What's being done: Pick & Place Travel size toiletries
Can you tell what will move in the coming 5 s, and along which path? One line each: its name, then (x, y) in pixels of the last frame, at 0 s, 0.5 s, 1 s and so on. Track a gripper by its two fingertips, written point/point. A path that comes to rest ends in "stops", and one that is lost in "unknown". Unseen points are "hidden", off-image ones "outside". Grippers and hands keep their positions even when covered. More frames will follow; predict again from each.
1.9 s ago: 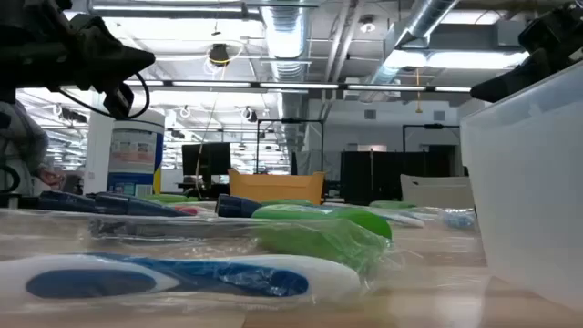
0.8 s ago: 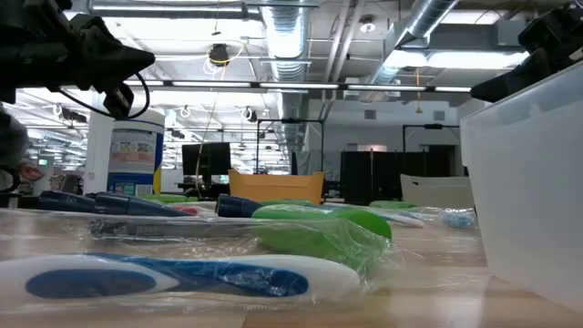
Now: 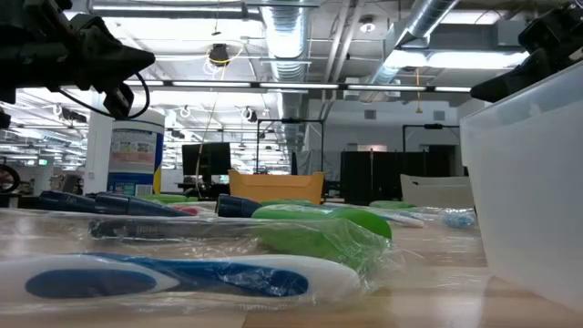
green travel-size bottle: (393, 206) (393, 206) (393, 206) (393, 206) (393, 206) (393, 206) (393, 206) (394, 206) (394, 205) (393, 175) (418, 137)
robot's left gripper: (154, 61)/(154, 61) (154, 58)/(154, 58) (154, 49)/(153, 49) (154, 49)/(153, 49) (153, 46)/(153, 46) (153, 44)/(153, 44) stops
robot's right gripper: (470, 94)/(470, 94) (467, 97)/(467, 97) (465, 68)/(465, 68) (461, 25)/(460, 28) (415, 63)/(426, 81) (397, 156)/(418, 160) (384, 201)/(407, 202) (383, 215)/(405, 215) (388, 214)/(400, 215) (369, 180)/(379, 181) (416, 131)/(426, 131)

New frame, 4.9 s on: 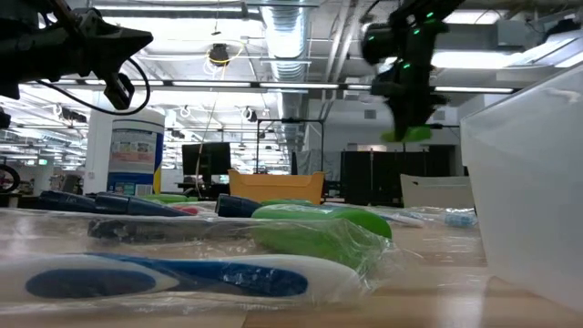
green travel-size bottle: (406, 135) (463, 144) (448, 145) hidden hidden hidden hidden hidden hidden hidden hidden
robot's right gripper: (402, 139)/(412, 139) (456, 149)/(468, 147) (442, 147)/(454, 150) (451, 48)/(461, 71) outside outside outside outside outside outside/(523, 193) outside/(532, 225)

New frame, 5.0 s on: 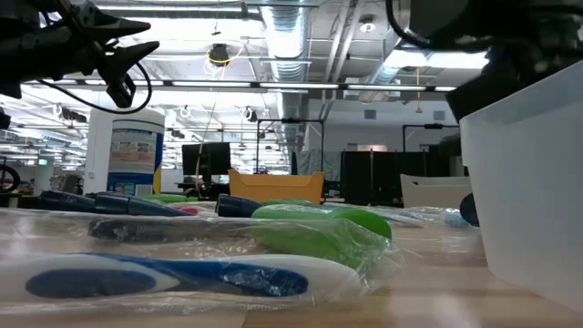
robot's left gripper: (159, 46)/(152, 31) (159, 45)/(152, 30) (159, 45)/(152, 30) (159, 44)/(152, 28) (159, 41)/(151, 25) (158, 39)/(151, 23) (158, 37)/(150, 22) (158, 36)/(150, 21) (158, 35)/(150, 19) (177, 40)/(171, 25) (195, 134)/(198, 130)
robot's right gripper: outside/(532, 225) outside/(531, 237) outside/(536, 232) (541, 96)/(516, 121) outside outside outside outside outside outside outside

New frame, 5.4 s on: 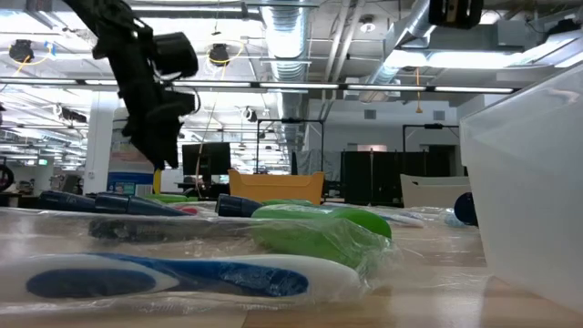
green travel-size bottle: (169, 200) (169, 200) (168, 200) (183, 167) (213, 63) (228, 14) (230, 9) (228, 3) (230, 2) (233, 0) (266, 3)
robot's left gripper: (163, 170)/(175, 169) (161, 191)/(168, 194) (157, 209)/(162, 211) (177, 174)/(183, 170) (222, 61)/(222, 43) (234, 25)/(231, 4) (237, 18)/outside (239, 11)/outside (239, 10)/outside (240, 9)/outside (240, 8)/outside
robot's right gripper: outside outside outside outside (304, 8)/(311, 34) outside/(265, 24) outside/(253, 12) outside/(253, 6) outside outside outside

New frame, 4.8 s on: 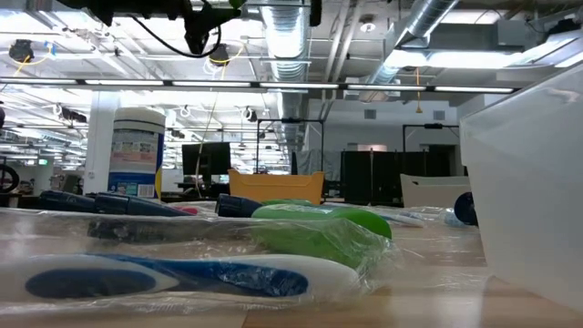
green travel-size bottle: (239, 0) (318, 5) (419, 2) hidden hidden hidden (563, 8) (554, 41) (568, 215) (572, 257) (572, 257)
robot's left gripper: (240, 10)/outside (232, 1)/outside outside outside outside outside outside outside outside (213, 7)/outside (233, 145)/(244, 127)
robot's right gripper: outside outside outside outside outside outside outside (523, 60)/(552, 80) (526, 79)/(574, 105) (451, 48)/(494, 84) (404, 45)/(427, 67)

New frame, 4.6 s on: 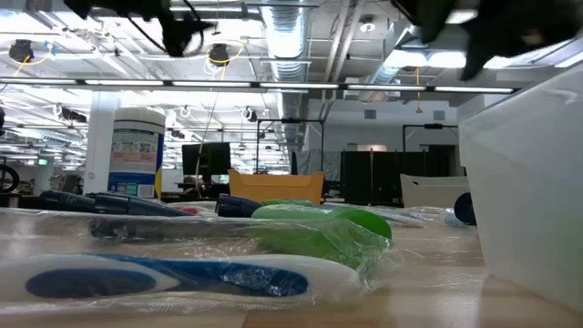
green travel-size bottle: (286, 205) (286, 205) (286, 205) (286, 205) (286, 205) (286, 205) (286, 205) (297, 111) (281, 38) (276, 14) (277, 10)
robot's left gripper: (220, 34)/outside (232, 164)/(244, 147) (272, 177)/(289, 167) (260, 204)/(281, 200) (259, 205)/(280, 202) (254, 218)/(273, 219) (259, 220)/(265, 220) (275, 126)/(280, 120) (262, 41)/(267, 33) (264, 30)/(269, 22) (264, 29)/(270, 21)
robot's right gripper: (430, 46)/(463, 77) (409, 41)/(431, 63) (424, 35)/(442, 53) (436, 28)/(451, 47) (432, 29)/(447, 48) (429, 27)/(444, 46) (415, 28)/(430, 47) (368, 28)/(381, 49) outside/(311, 9) outside/(309, 14) outside/(288, 28)

